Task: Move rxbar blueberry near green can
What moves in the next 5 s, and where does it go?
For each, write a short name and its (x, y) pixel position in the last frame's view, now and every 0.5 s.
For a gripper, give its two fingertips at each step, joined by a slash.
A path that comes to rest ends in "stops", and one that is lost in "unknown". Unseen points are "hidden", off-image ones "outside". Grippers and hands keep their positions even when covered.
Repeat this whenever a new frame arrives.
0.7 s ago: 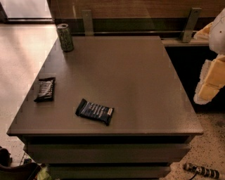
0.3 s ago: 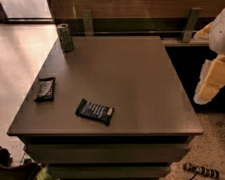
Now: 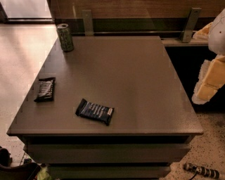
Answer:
robot gripper with yellow fingers: (195, 101)/(194, 37) (170, 105)/(174, 45) (141, 106)/(152, 50) (120, 105)/(133, 52) (112, 105)/(125, 52) (105, 111)/(121, 58) (98, 118)/(116, 65) (92, 123)/(112, 70) (91, 127)/(110, 75) (89, 129)/(107, 81) (86, 128)/(101, 89)

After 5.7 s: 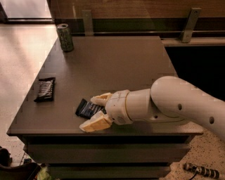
dark blue rxbar blueberry bar: (95, 111) (93, 115) (94, 113) (97, 97) (98, 62) (93, 42) (89, 28) (88, 28) (88, 32) (88, 34) (88, 36)
robot gripper with yellow fingers: (82, 127)/(92, 100) (81, 122)/(88, 104) (82, 118)/(88, 103) (85, 102)/(91, 87) (85, 67)/(90, 52) (81, 46)/(86, 34) (77, 32)/(83, 22) (77, 30)/(82, 23) (79, 34)/(83, 27) (79, 36)/(83, 30) (79, 37)/(84, 32)

